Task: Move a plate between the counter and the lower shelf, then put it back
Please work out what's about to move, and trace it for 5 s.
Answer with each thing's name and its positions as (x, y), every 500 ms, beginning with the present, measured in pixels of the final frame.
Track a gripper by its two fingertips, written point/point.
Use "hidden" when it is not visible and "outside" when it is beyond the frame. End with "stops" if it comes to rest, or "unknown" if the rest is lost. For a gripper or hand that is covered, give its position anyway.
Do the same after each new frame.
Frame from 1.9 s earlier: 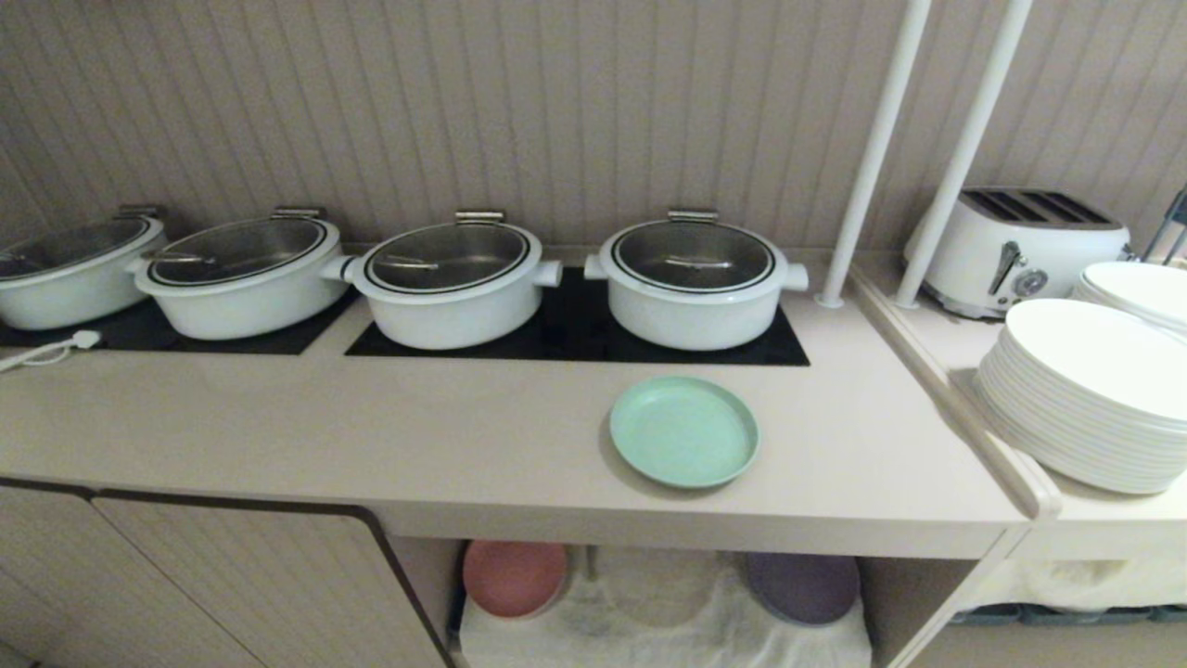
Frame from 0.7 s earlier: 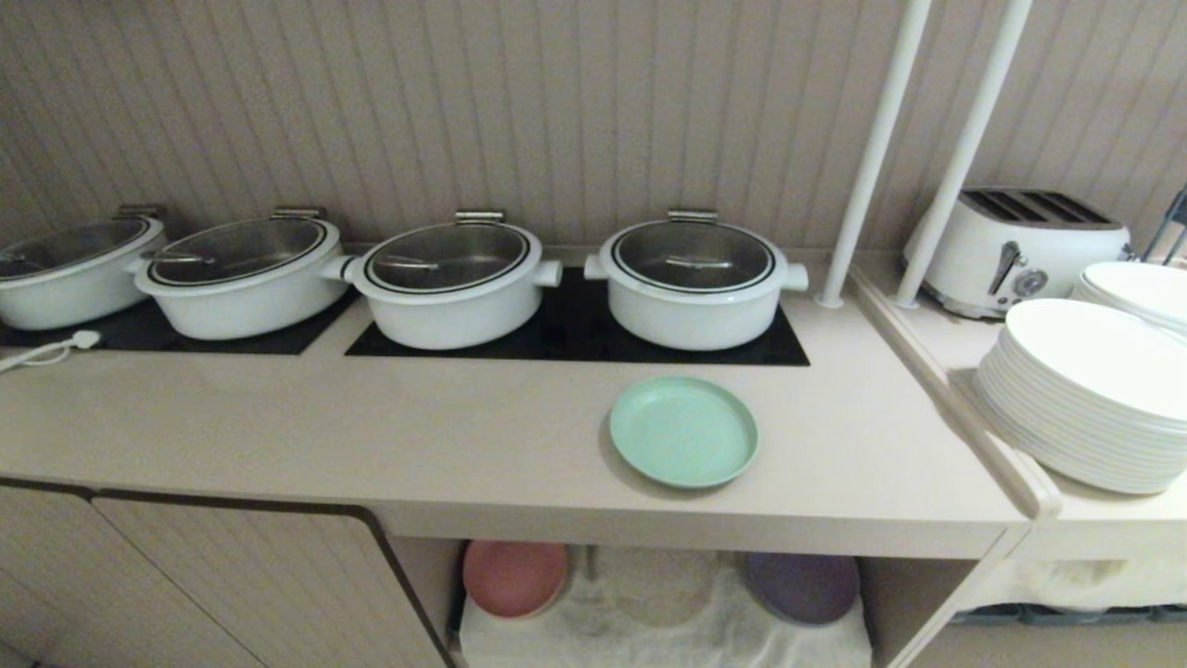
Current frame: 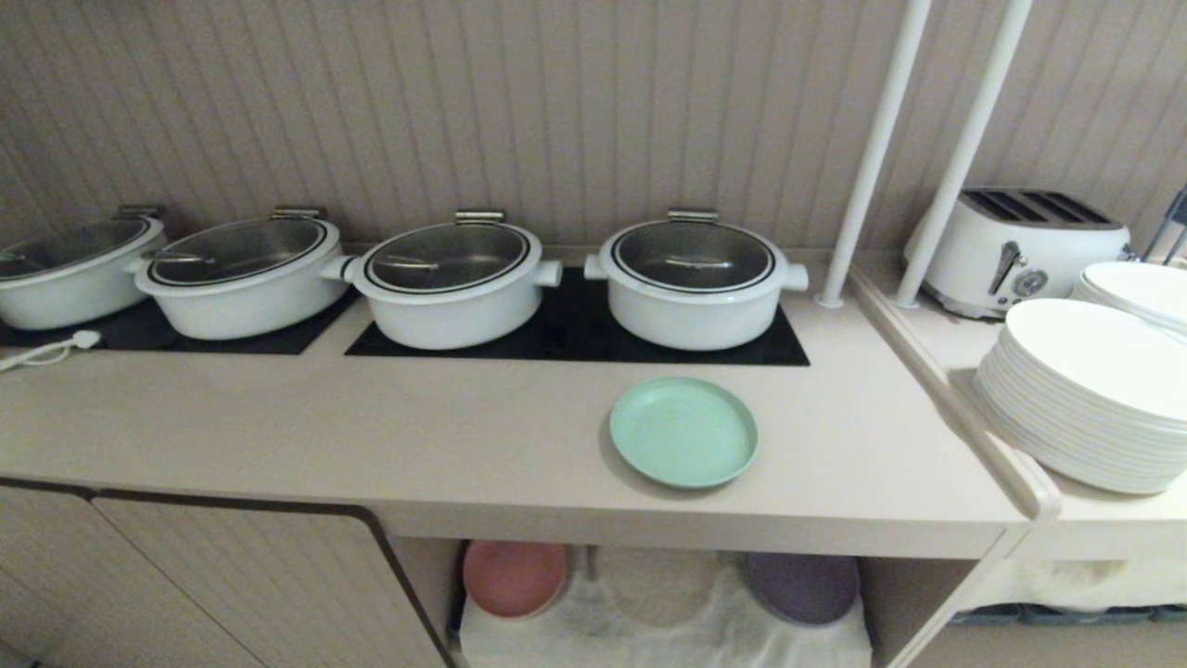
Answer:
robot's right gripper: outside outside outside (1165, 327)/(1169, 324) (920, 316)/(923, 314) (845, 442)/(847, 441) (782, 461)/(785, 461) (768, 455)/(771, 455) (765, 431)/(768, 431) (751, 426)/(777, 423) (728, 427)/(783, 421)

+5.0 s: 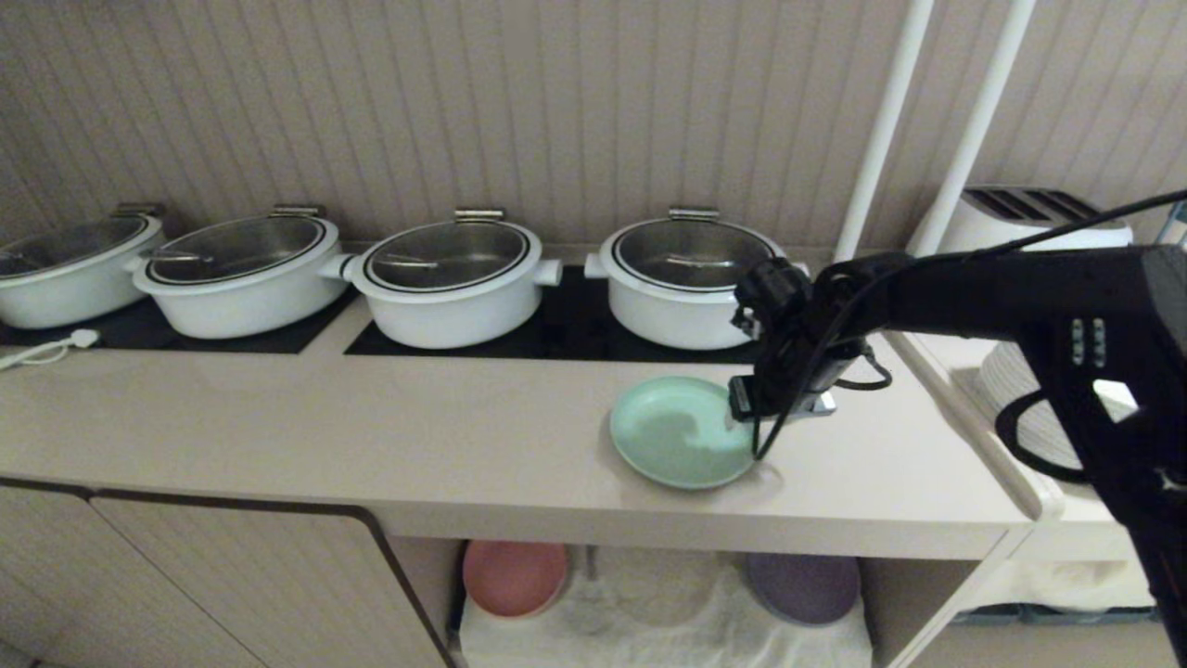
green plate: (684, 432) (684, 432) (684, 432) (684, 432) (679, 437) (681, 443) (702, 445) (727, 444) (748, 440) (770, 440) (819, 458)
robot's right gripper: (728, 427)/(783, 421) (713, 429)/(778, 423) (708, 436)/(777, 430) (714, 437)/(769, 431) (740, 433)/(744, 432) (748, 430)/(753, 429) (770, 427)/(774, 427) (804, 430)/(810, 430) (825, 431)/(830, 432) (853, 437)/(858, 439) (915, 456)/(921, 459)

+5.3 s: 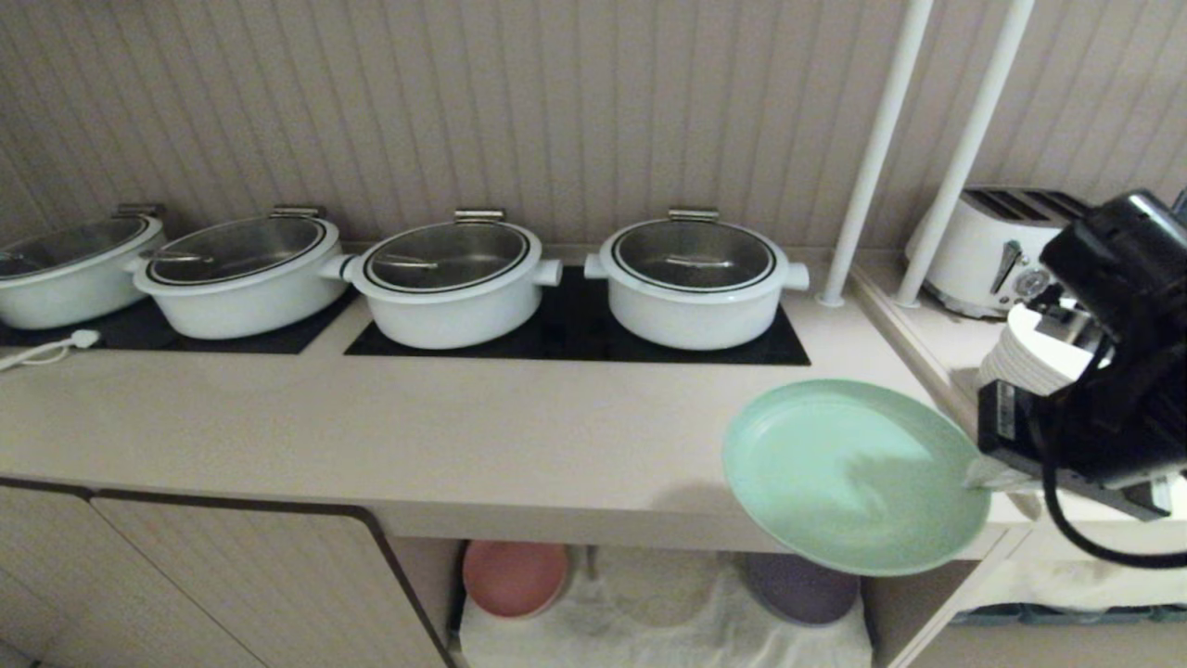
green plate: (857, 477) (949, 572) (1005, 650) (1028, 666) (1031, 664) (1031, 661) (1031, 658) (1028, 655) (1023, 654) (1021, 650) (1016, 644)
robot's right gripper: (972, 482)/(980, 485) (1086, 583)/(1095, 586) outside outside outside outside outside outside outside outside outside

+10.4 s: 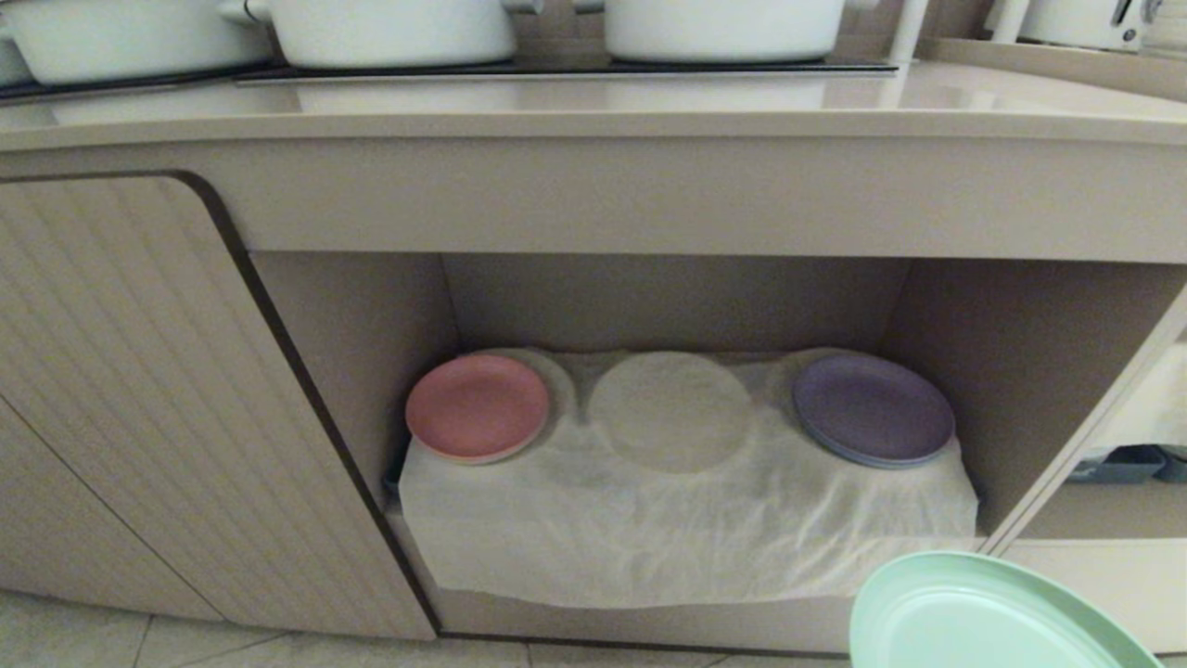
green plate: (1020, 666) (1020, 666) (1015, 665) (964, 637) (884, 593) (801, 540) (747, 492) (716, 462) (701, 437) (690, 418) (681, 410)
robot's right gripper: outside outside outside outside (1019, 637)/(1026, 641) (905, 560)/(910, 563) (836, 507)/(841, 510) (796, 480)/(800, 483) (775, 452)/(780, 455) (761, 439)/(765, 441) (745, 427)/(749, 430)

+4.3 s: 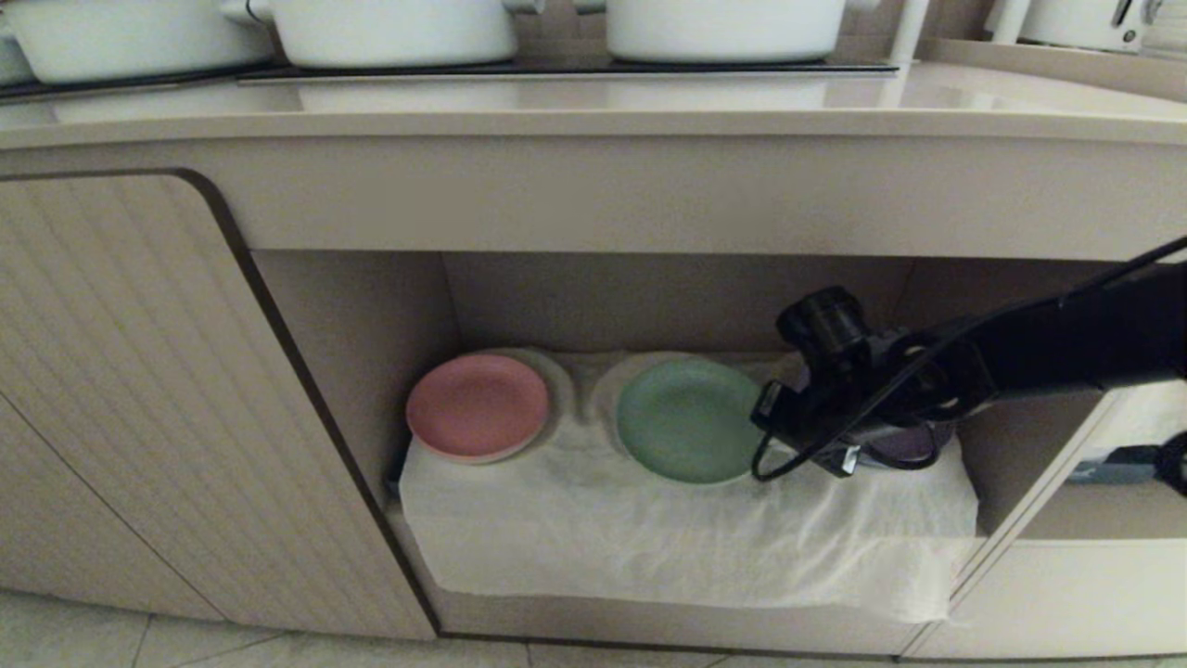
robot's right gripper: (766, 442)/(770, 444) (749, 429)/(753, 432) (741, 430)/(745, 432) (737, 434)/(741, 436) (731, 440)/(735, 442) (731, 441)/(735, 444) (718, 432)/(749, 452) (717, 432)/(771, 466) (719, 430)/(783, 469) (729, 451)/(803, 493) (761, 502)/(851, 545)

